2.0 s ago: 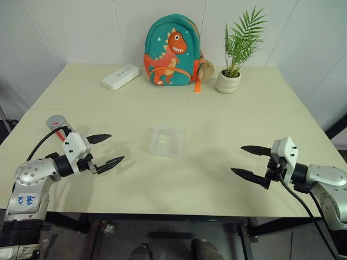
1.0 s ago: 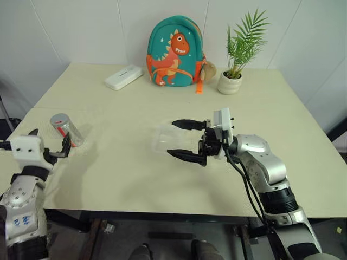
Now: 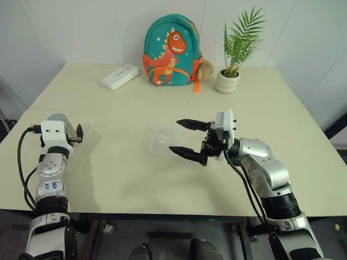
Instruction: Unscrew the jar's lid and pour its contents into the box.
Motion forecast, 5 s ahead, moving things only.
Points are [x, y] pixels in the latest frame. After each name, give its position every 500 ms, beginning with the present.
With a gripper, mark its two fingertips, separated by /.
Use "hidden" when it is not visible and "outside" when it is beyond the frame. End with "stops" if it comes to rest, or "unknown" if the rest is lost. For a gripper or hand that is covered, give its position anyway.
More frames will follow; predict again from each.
silver jar with red stripe: [64, 132] [63, 132] [75, 120] [144, 133] [155, 139] [155, 140] [156, 142] [158, 145] [155, 146] stops
grey lid with red mark: [57, 120] [56, 121] [69, 110] [140, 116] [152, 123] [152, 125] [154, 127] [156, 130] [153, 132] stops
left gripper: [50, 123]/[80, 123] [54, 125]/[75, 126] [67, 115]/[88, 117] [146, 124]/[157, 134] [157, 132]/[164, 143] [158, 132]/[165, 144] [161, 134]/[167, 147] [164, 137]/[170, 152] [163, 139]/[167, 153] stops
right gripper: [176, 122]/[169, 147] [177, 120]/[168, 146] [178, 122]/[169, 146] [156, 118]/[146, 142] [156, 115]/[143, 136] [151, 115]/[142, 131] [154, 118]/[149, 137] [158, 120]/[158, 146] [157, 118]/[158, 143] [150, 115]/[145, 139] [156, 110]/[150, 133]

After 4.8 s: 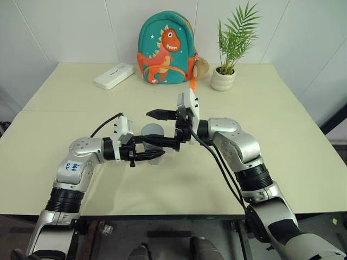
right gripper: [146, 114]/[140, 138] [171, 104]/[165, 126] [170, 107]/[166, 128] [147, 114]/[142, 138] [152, 109]/[147, 133] [170, 105]/[167, 126] [156, 110]/[151, 131] [159, 111]/[152, 131] [185, 104]/[180, 121] [164, 111]/[159, 132] [147, 115]/[139, 136]

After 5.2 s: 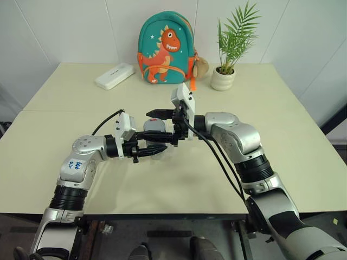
silver jar with red stripe: [156, 141] [156, 141] [155, 141] [155, 141] [155, 141] [152, 138] [149, 131] [148, 120] [147, 108] [154, 100] [163, 91]
grey lid with red mark: [155, 127] [154, 126] [153, 126] [153, 126] [153, 126] [186, 98] [228, 127] hidden hidden hidden hidden
left gripper: [163, 133]/[168, 147] [163, 133]/[167, 147] [162, 133]/[167, 147] [162, 133]/[166, 147] [162, 133]/[166, 146] [159, 131]/[164, 145] [154, 125]/[160, 137] [148, 115]/[158, 126] [143, 104]/[155, 114] [155, 98]/[163, 101] [169, 93]/[173, 87]
right gripper: [146, 114]/[137, 135] [149, 115]/[143, 136] [149, 116]/[145, 137] [147, 117]/[144, 136] [146, 117]/[143, 132] [186, 92]/[179, 99] [223, 121]/[212, 131] [209, 123]/[199, 139] [195, 126]/[185, 146] [197, 125]/[185, 144] [197, 125]/[184, 142]

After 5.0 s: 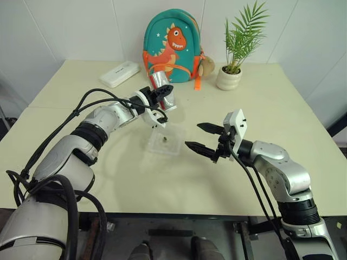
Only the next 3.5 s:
silver jar with red stripe: [163, 91] [162, 99] [125, 99] [93, 116] [92, 123] [92, 124] [92, 124] [86, 127]
small brown pellet: [165, 139] [157, 141] [158, 141] [156, 141] [156, 141] [156, 141] [157, 142] [152, 142]
left gripper: [169, 93]/[173, 87] [167, 100]/[171, 94] [121, 95]/[133, 102] [85, 112]/[104, 114] [79, 123]/[105, 126] [75, 137]/[96, 143] [89, 138]/[104, 158] [94, 139]/[107, 161]
right gripper: [197, 125]/[184, 142] [197, 125]/[185, 142] [197, 126]/[185, 143] [198, 126]/[187, 144] [195, 125]/[185, 144] [194, 122]/[187, 145] [210, 126]/[205, 153] [230, 134]/[226, 159]

